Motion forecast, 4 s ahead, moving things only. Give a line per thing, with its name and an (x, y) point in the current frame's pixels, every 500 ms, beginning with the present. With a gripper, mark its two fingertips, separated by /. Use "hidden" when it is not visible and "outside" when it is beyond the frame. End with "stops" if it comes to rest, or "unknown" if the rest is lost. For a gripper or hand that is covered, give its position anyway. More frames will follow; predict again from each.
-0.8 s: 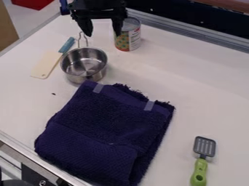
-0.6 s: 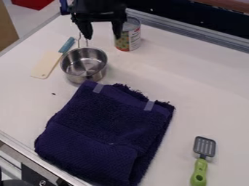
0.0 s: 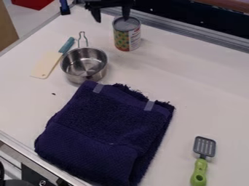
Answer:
tin can with colorful label: (127, 34) (127, 34) (127, 33) (125, 37) (124, 42) (133, 53) (140, 68) (148, 75) (150, 76)
black robot gripper: (99, 23)/(126, 21) (109, 6)/(135, 4) (110, 10)/(135, 8) (111, 28)/(136, 27) (109, 36)/(135, 35) (117, 47)/(145, 45) (123, 60)/(152, 57) (132, 60)/(161, 58) (132, 43)/(160, 40)

